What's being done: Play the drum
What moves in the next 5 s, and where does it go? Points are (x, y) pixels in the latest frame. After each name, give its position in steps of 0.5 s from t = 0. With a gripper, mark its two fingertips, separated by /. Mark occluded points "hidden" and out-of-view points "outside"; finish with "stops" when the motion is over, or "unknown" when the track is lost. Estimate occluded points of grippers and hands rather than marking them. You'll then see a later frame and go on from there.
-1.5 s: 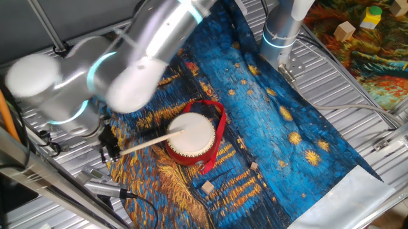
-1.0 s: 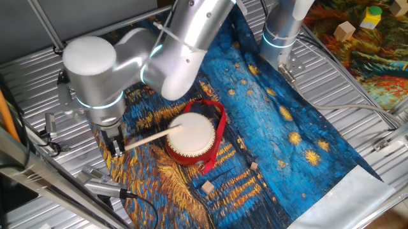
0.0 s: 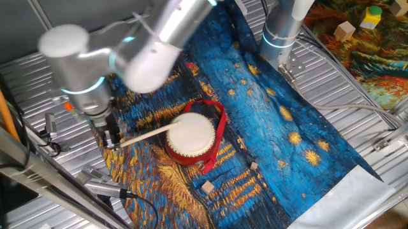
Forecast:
gripper: (119, 149)/(118, 146) (120, 150)/(119, 147) (120, 148)/(120, 145) (121, 143)/(120, 140) (119, 144)/(119, 141) (120, 141)/(120, 138) (122, 142)/(121, 139) (120, 145)/(120, 142) (119, 146)/(118, 143) (116, 148)/(115, 145) (112, 152)/(112, 149)

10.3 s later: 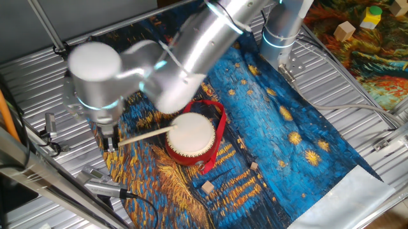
wooden drumstick: (145, 135) (144, 135) (141, 139) (142, 142) (147, 140) (149, 138) (151, 140) (153, 142) stops
gripper: (113, 148)/(113, 145) (117, 148)/(117, 145) (118, 157)/(118, 154) (116, 161)/(116, 158) (121, 153)/(121, 150) (122, 153)/(122, 150) (124, 155)/(124, 152) (128, 156)/(128, 153) (128, 149)/(127, 146) (127, 152)/(127, 149) (125, 155)/(125, 152)

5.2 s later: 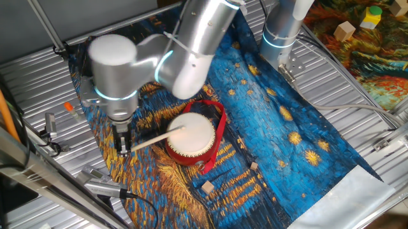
wooden drumstick: (155, 139) (155, 134) (152, 131) (150, 129) (152, 130) (154, 128) (156, 127) (155, 128) (153, 128) (147, 127) (147, 128)
gripper: (124, 156)/(124, 153) (124, 151)/(123, 148) (124, 147)/(124, 144) (124, 147)/(124, 145) (124, 147)/(124, 144) (123, 147)/(122, 144) (123, 146)/(122, 144) stops

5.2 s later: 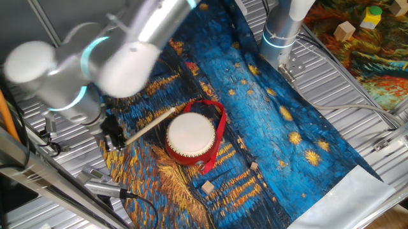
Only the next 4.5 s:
wooden drumstick: (149, 128) (151, 128) (155, 128) (153, 130) (149, 132) (150, 138) (137, 144) (120, 129) (116, 124) (113, 122)
gripper: (126, 146)/(125, 143) (126, 146)/(125, 143) (128, 145)/(127, 142) (125, 148)/(125, 144) (122, 147)/(122, 144) (122, 147)/(122, 144) (122, 150)/(121, 141) (125, 144)/(123, 130) (129, 133)/(128, 130) (129, 131)/(129, 131)

